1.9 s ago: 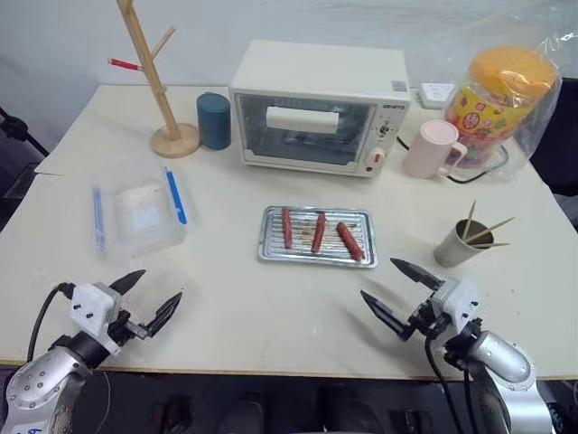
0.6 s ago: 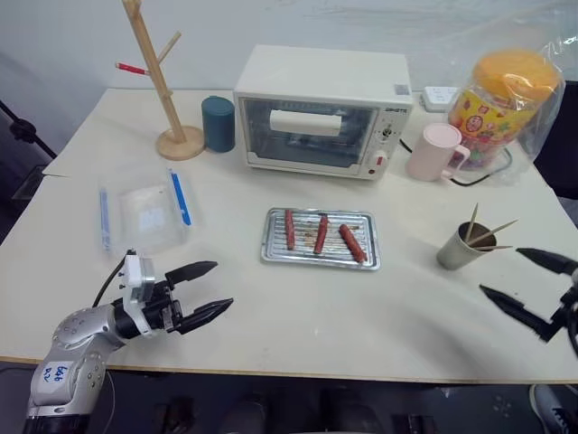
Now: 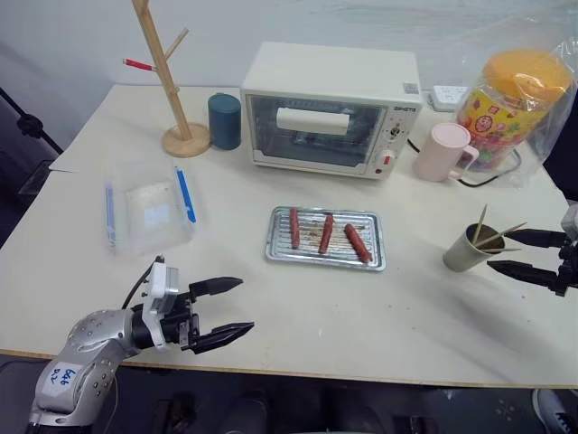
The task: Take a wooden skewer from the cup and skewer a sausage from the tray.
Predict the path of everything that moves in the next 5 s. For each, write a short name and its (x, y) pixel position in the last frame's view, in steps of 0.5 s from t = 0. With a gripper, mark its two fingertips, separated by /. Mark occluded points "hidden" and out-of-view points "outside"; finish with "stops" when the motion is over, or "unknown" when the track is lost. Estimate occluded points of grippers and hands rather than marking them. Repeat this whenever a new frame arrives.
wooden skewer: (490, 240) (488, 250) (495, 247) (508, 213) (465, 188) (402, 207) (339, 227) (295, 239) (243, 252) (218, 253) (218, 255)
left gripper: (243, 281)/(255, 324) (256, 272)/(268, 316) (262, 269)/(275, 312) (268, 262)/(281, 303) (281, 248)/(291, 287) (293, 240)/(300, 267) (305, 232)/(310, 247) (280, 240)/(283, 248) (234, 253)/(236, 258) (214, 253)/(217, 257) (216, 253)/(219, 257)
right gripper: (487, 262)/(502, 234) (497, 254)/(499, 247) (504, 250)/(505, 242) (531, 214)/(536, 204) (498, 186)/(502, 179) (434, 206)/(437, 199) (370, 225)/(372, 219) (371, 250)/(377, 236) (396, 283)/(406, 257) (384, 278)/(406, 245) (344, 251)/(364, 224)

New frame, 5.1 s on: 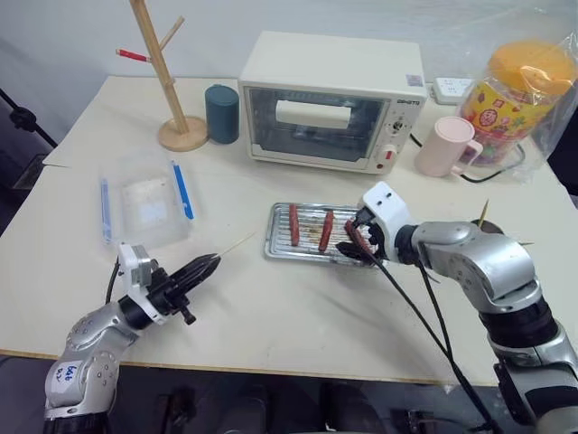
wooden skewer: (219, 255) (219, 256) (219, 256) (219, 256) (220, 258) (221, 258) (252, 271) (266, 276) (271, 270) stops
red sausage: (359, 240) (355, 234) (353, 231) (353, 231) (351, 232) (352, 235) (358, 253) (348, 264) (344, 266) (335, 266) (336, 265)
left gripper: (218, 253)/(220, 258) (218, 254)/(221, 259) (219, 255)/(221, 259) (219, 255)/(221, 259) (219, 257)/(222, 261) (219, 257)/(222, 261) (239, 270)/(241, 278) (257, 272)/(259, 279) (260, 268)/(262, 275) stops
right gripper: (335, 245)/(354, 220) (336, 241)/(350, 220) (340, 239)/(346, 222) (340, 238)/(345, 222) (340, 237)/(345, 222) (344, 239)/(350, 225) (350, 259)/(351, 249) (340, 270)/(341, 259) (337, 272)/(338, 261) (328, 273)/(329, 262) (329, 272)/(330, 261)

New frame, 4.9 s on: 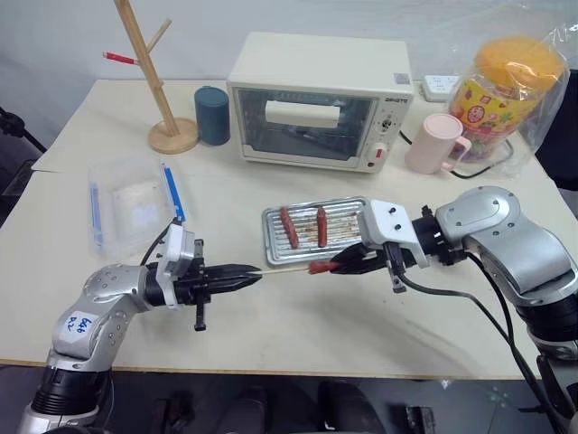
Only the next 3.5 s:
wooden skewer: (272, 271) (275, 270) (278, 269) (275, 265) (247, 250) (207, 234) (168, 217) (166, 210)
red sausage: (337, 265) (334, 267) (327, 264) (319, 261) (285, 240) (234, 219) (182, 198) (169, 190)
left gripper: (261, 269)/(263, 276) (265, 268)/(266, 275) (267, 266)/(269, 273) (265, 264)/(266, 271) (233, 250)/(236, 256) (183, 227)/(190, 229) (132, 204)/(145, 202) (117, 196)/(138, 196)
right gripper: (330, 272)/(331, 260) (327, 273)/(328, 261) (320, 272)/(321, 259) (322, 278)/(321, 253) (345, 280)/(341, 228) (357, 271)/(366, 220) (369, 262)/(390, 213) (374, 266)/(398, 217)

